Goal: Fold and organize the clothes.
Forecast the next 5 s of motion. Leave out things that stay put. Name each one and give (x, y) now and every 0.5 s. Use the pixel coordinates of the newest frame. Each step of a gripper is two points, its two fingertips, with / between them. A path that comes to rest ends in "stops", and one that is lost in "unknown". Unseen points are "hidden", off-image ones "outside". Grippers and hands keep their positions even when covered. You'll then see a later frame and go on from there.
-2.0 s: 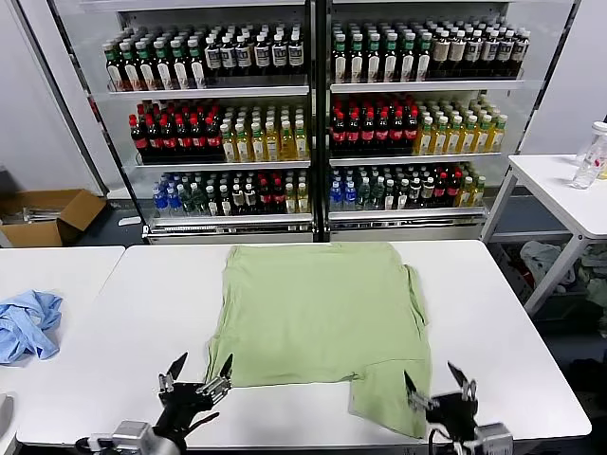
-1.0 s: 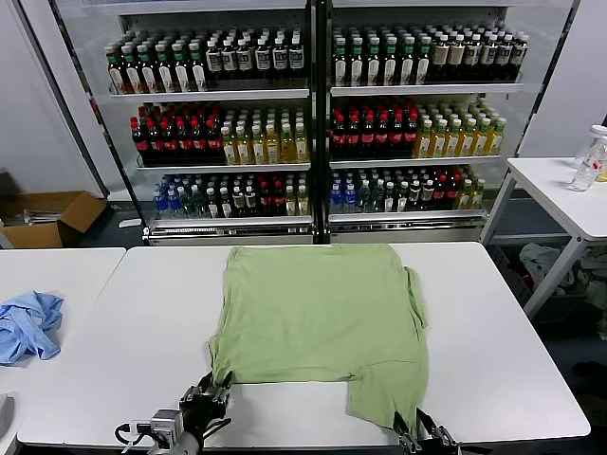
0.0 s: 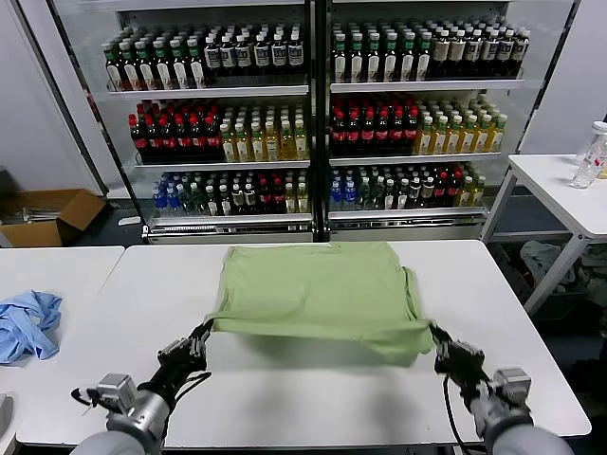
light green shirt: (321, 298) (318, 291) (318, 291) (318, 291) (319, 293) (324, 310) (324, 324) (324, 338) stops
robot's left gripper: (209, 323)/(211, 323) (218, 302)/(220, 303) (209, 302)/(229, 304) (208, 321)/(234, 323) (226, 331)/(232, 332) (222, 343)/(224, 343) (200, 374)/(211, 376) (180, 331)/(213, 335) (201, 294)/(234, 296) (209, 282)/(239, 283) (222, 290)/(235, 290)
robot's right gripper: (434, 313)/(431, 313) (407, 281)/(403, 282) (434, 296)/(409, 300) (428, 316)/(405, 318) (416, 326)/(413, 327) (434, 351)/(430, 351) (456, 350)/(434, 354) (441, 295)/(405, 299) (414, 260)/(383, 261) (391, 261)/(365, 262) (374, 265)/(365, 265)

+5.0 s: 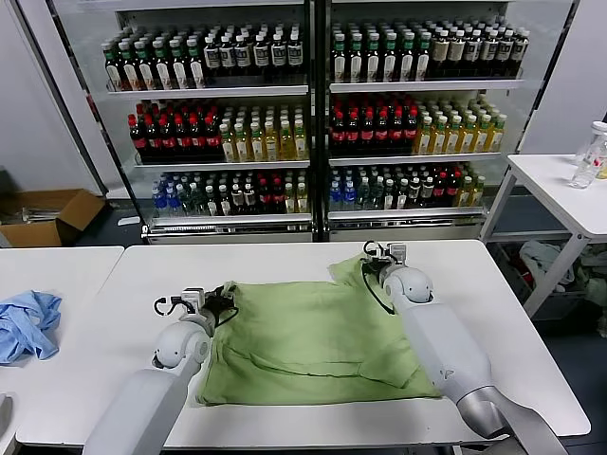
light green shirt: (324, 338) (324, 337) (325, 335) (325, 348) (324, 359) (324, 360) (312, 359) (250, 352) (244, 349) (253, 347) (256, 351)
robot's left gripper: (222, 290)/(235, 290) (227, 285)/(229, 285) (221, 283)/(223, 282) (221, 310)/(223, 310) (224, 329)/(228, 328) (208, 345)/(233, 343) (208, 354)/(229, 353) (165, 335)/(168, 334) (119, 293)/(121, 293) (221, 298)/(223, 297) (271, 307)/(281, 304)
robot's right gripper: (374, 265)/(365, 265) (374, 252)/(372, 252) (389, 246)/(387, 246) (413, 279)/(410, 279) (429, 315)/(421, 315) (439, 323)/(408, 325) (440, 319)/(403, 322) (446, 311)/(409, 313) (436, 302)/(399, 307) stops

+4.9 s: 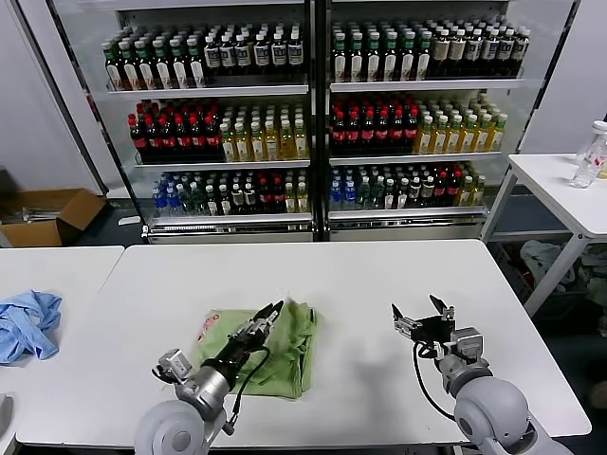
light green shirt: (256, 351) (256, 351) (256, 351) (256, 351) (240, 347) (151, 331) (142, 326) (187, 328) (232, 330) (249, 331) (252, 330)
robot's left gripper: (270, 307)/(277, 304) (218, 313)/(245, 309) (191, 338)/(223, 333) (208, 343)/(221, 338) (211, 333)/(213, 332) (122, 308)/(123, 306) (119, 280)/(121, 279) (233, 293)/(235, 292) (290, 298)/(299, 296) (215, 297)/(243, 287) (164, 303)/(195, 290)
robot's right gripper: (435, 298)/(398, 305) (430, 301)/(394, 308) (435, 302)/(398, 310) (437, 300)/(400, 308) (436, 299)/(398, 307) (436, 294)/(398, 301) (434, 295)/(397, 302) (436, 293)/(397, 301) (437, 291)/(398, 298) (370, 301)/(336, 306) (320, 318)/(294, 322)

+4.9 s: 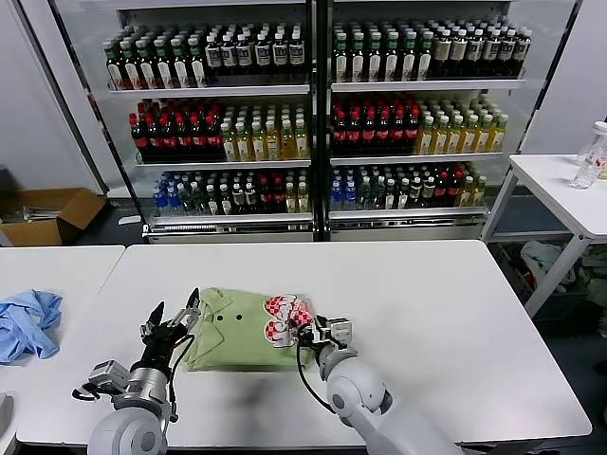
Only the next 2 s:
light green shirt: (249, 331) (264, 326) (320, 311) stops
robot's right gripper: (324, 315)/(295, 319) (315, 321)/(305, 322) (365, 299)/(363, 300) (404, 270)/(385, 275) (451, 269)/(409, 277)

